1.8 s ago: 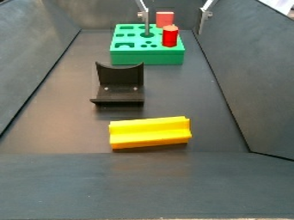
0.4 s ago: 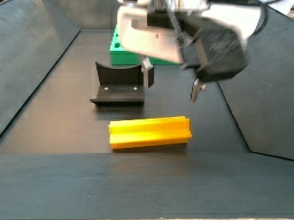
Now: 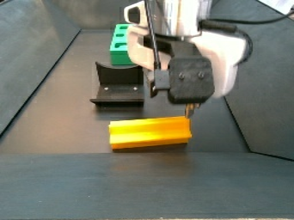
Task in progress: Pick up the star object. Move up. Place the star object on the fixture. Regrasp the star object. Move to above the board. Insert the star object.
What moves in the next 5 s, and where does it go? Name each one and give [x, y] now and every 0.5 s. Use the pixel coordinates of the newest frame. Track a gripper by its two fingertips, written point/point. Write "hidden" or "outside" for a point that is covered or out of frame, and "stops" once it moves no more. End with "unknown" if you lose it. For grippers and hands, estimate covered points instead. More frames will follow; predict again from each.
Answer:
yellow star prism: [150, 133] [150, 133] [150, 133] [150, 133] [149, 132] [148, 130] [147, 123] [146, 116] [146, 102] [147, 78] [140, 55]
gripper: [155, 97]/[186, 114] [156, 100]/[181, 120] [159, 108]/[182, 133] [156, 118]/[173, 144] [164, 127]/[171, 139] [162, 127]/[170, 139] [165, 128]/[172, 140] [166, 114]/[174, 126] [166, 99]/[175, 112] [169, 77]/[179, 90] [169, 55]/[180, 65]

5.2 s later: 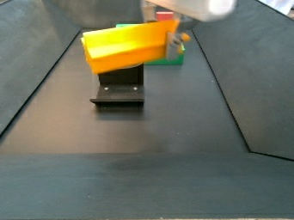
yellow star prism: [134, 46] [122, 33] [122, 32] [119, 24] [116, 26] [118, 27] [121, 28] [122, 35] [121, 58] [120, 67] [119, 67]
gripper: [154, 47]/[167, 56] [134, 33]/[148, 38] [129, 30]/[145, 34] [119, 19]/[136, 22] [110, 15]/[127, 18] [111, 13]/[128, 14] [112, 12]/[129, 11] [114, 16]/[130, 16] [115, 43]/[130, 42] [106, 48]/[138, 48] [102, 23]/[136, 22]

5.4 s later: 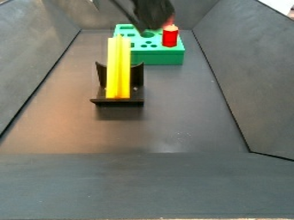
yellow star prism: [119, 67] [119, 67] [119, 67] [119, 67] [119, 67] [119, 67] [119, 67] [119, 67] [119, 67] [119, 64] [118, 44]
gripper: [98, 4]/[135, 3] outside outside outside outside outside outside [99, 17]/[136, 14] [102, 44]/[136, 41] [112, 56]/[127, 55] [110, 35]/[126, 34]

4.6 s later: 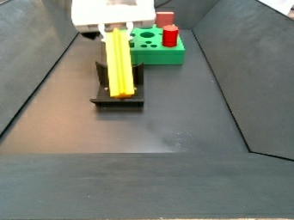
yellow star prism: [119, 63] [118, 39] [115, 13] hidden hidden hidden [168, 0] [167, 2] [167, 7] [168, 13] [168, 16]
gripper: [112, 54]/[127, 53] [109, 27]/[125, 27] outside outside outside outside outside outside outside outside outside/[174, 1]

